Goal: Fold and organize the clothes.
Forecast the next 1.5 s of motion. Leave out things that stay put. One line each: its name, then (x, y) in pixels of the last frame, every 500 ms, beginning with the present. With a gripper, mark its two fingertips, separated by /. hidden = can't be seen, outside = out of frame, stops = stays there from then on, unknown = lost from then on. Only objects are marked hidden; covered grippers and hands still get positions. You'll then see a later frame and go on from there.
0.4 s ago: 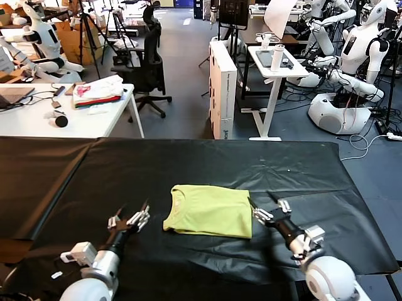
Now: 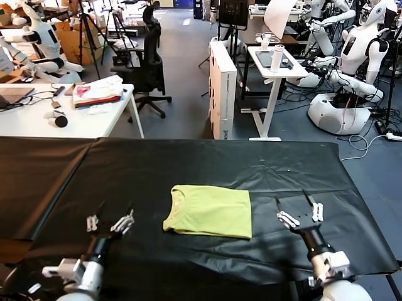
robot's left gripper: (112, 200)/(139, 198) (95, 224)/(125, 226) (86, 249)/(117, 250) (87, 252)/(118, 253)
robot's right gripper: (297, 184)/(270, 192) (326, 218)/(293, 220) (326, 241)/(292, 242) (324, 247)/(290, 248)

